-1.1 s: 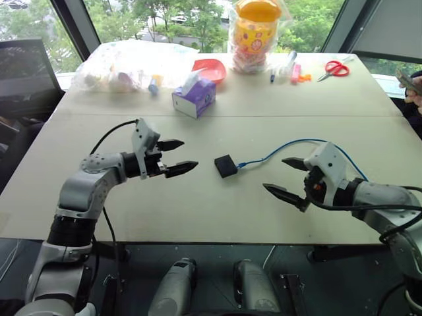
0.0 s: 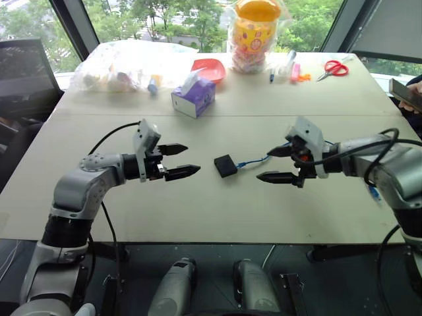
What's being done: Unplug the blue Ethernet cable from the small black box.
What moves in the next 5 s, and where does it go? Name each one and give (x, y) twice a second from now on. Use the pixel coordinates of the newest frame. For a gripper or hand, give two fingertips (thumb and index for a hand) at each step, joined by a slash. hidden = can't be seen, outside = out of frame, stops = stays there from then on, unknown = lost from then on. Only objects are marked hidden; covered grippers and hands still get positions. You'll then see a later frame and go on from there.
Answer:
small black box: (226, 166) (221, 165) (217, 160) (212, 151) (207, 142) (205, 145) (200, 150) (205, 152) (205, 159) (206, 165) (204, 168)
blue Ethernet cable: (313, 151) (309, 151) (307, 152) (304, 154) (302, 155) (299, 156) (292, 158) (297, 161) (299, 164) (301, 167) (306, 167)
left gripper: (189, 147)/(201, 168) (188, 148)/(202, 169) (190, 145)/(202, 164) (199, 138)/(209, 155) (208, 132)/(215, 146) (209, 138)/(211, 146) (204, 144)/(205, 152) (209, 146)/(210, 155) (210, 153)/(210, 162) (212, 159)/(211, 170) (210, 162)/(209, 172)
right gripper: (266, 153)/(256, 176) (242, 156)/(239, 178) (234, 154)/(232, 166) (230, 148)/(229, 157) (226, 142)/(226, 148) (225, 140)/(223, 152) (224, 132)/(213, 161) (220, 155)/(213, 169) (219, 163)/(214, 173) (219, 170)/(216, 177) (224, 173)/(222, 178)
human hand: (408, 88)/(400, 105) (399, 80)/(393, 96) (397, 80)/(391, 95) (397, 82)/(392, 96) (398, 83)/(392, 97) (396, 84)/(390, 97) stops

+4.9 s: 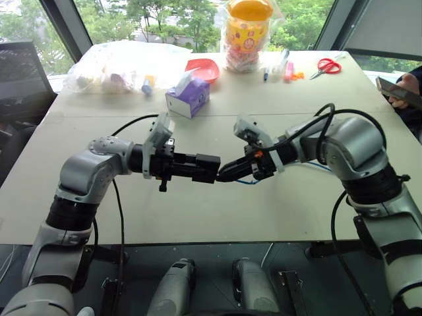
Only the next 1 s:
small black box: (206, 169) (196, 165) (208, 151)
blue Ethernet cable: (302, 168) (321, 165) (328, 162)
left gripper: (212, 163)/(211, 173) (202, 159)/(201, 170) (212, 147)/(214, 155)
right gripper: (218, 173)/(216, 179) (246, 171)/(243, 176) (262, 119)/(245, 134)
human hand: (396, 84)/(389, 100) (398, 83)/(394, 97) (410, 88)/(405, 103)

